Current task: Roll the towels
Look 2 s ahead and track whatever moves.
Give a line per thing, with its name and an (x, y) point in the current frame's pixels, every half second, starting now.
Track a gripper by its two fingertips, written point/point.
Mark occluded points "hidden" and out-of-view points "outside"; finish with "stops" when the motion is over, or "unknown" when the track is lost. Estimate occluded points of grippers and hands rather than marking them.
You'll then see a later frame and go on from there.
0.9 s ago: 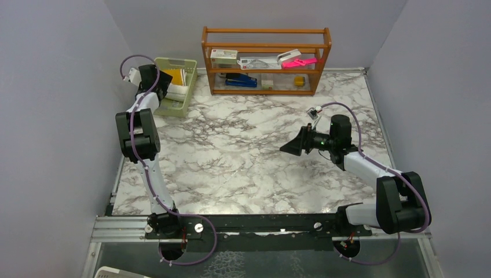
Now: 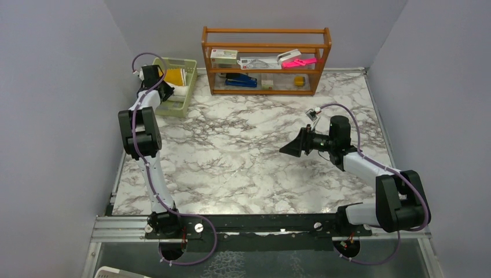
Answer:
robot's left gripper: (171, 93)/(171, 93) (173, 85)/(173, 85) (167, 86)/(174, 79) (171, 67)/(189, 60) (189, 97)/(209, 96)
robot's right gripper: (280, 149)/(286, 146) (280, 150)/(285, 147) (280, 148)/(285, 144) (281, 126)/(292, 125) (287, 117)/(302, 120)

